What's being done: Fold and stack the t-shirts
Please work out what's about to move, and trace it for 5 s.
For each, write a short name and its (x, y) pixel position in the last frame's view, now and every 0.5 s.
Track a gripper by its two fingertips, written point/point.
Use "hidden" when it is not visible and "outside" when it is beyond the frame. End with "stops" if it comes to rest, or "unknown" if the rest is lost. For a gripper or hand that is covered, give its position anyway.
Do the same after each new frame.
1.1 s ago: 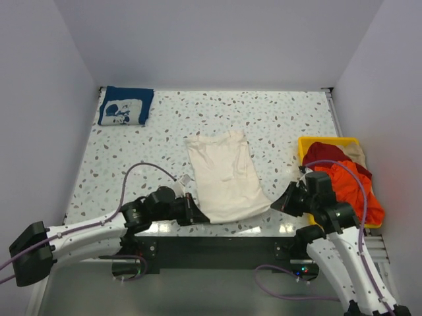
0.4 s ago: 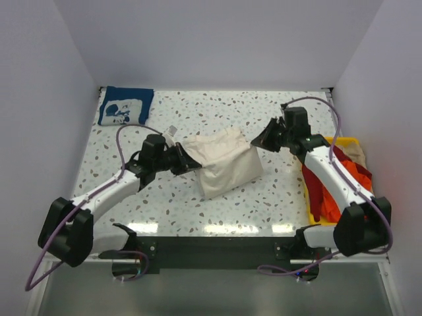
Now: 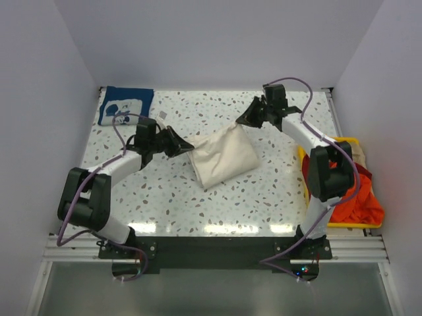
cream t-shirt: (223, 155) (216, 146) (216, 145) (216, 145) (216, 145) (216, 145) (216, 146) (218, 147) (218, 147) (217, 147) (214, 139)
robot's left gripper: (193, 147)/(193, 147) (181, 135)/(185, 129) (193, 123)/(194, 123) (190, 134)/(190, 134) (185, 122)/(187, 120) (189, 128)/(193, 126) (207, 167)/(210, 165) (181, 147)/(189, 142) (181, 160)/(191, 152) (193, 160)/(200, 155) (191, 142)/(191, 142)
robot's right gripper: (238, 121)/(238, 121) (220, 103)/(228, 109) (222, 110)/(228, 113) (215, 118)/(218, 120) (225, 109)/(230, 114) (228, 119)/(234, 122) (234, 151)/(239, 155) (232, 151)/(239, 154) (236, 140)/(247, 143) (239, 145)/(250, 149) (240, 149)/(250, 152)

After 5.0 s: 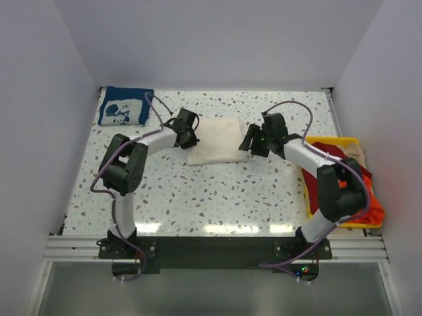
cream t-shirt: (216, 140) (183, 123) (160, 109) (143, 102) (140, 98) (135, 95) (133, 96) (126, 99) (123, 103) stops
robot's left gripper: (193, 144)/(193, 144) (159, 109)/(159, 109) (140, 91)/(140, 91) (127, 82)/(127, 82) (126, 76)/(126, 76) (124, 72)/(124, 72) (120, 72)/(120, 72) (103, 83)/(104, 83) (100, 86)/(121, 84) (139, 102)/(160, 96) (181, 149)/(202, 150)
robot's right gripper: (240, 148)/(250, 152) (239, 160)/(249, 163) (242, 172)/(253, 175) (242, 176)/(253, 178) (242, 176)/(253, 178) (243, 176)/(253, 178) (243, 176)/(253, 178) (242, 178)/(252, 180) (242, 176)/(253, 178) (245, 168)/(256, 170) (254, 164)/(266, 165)

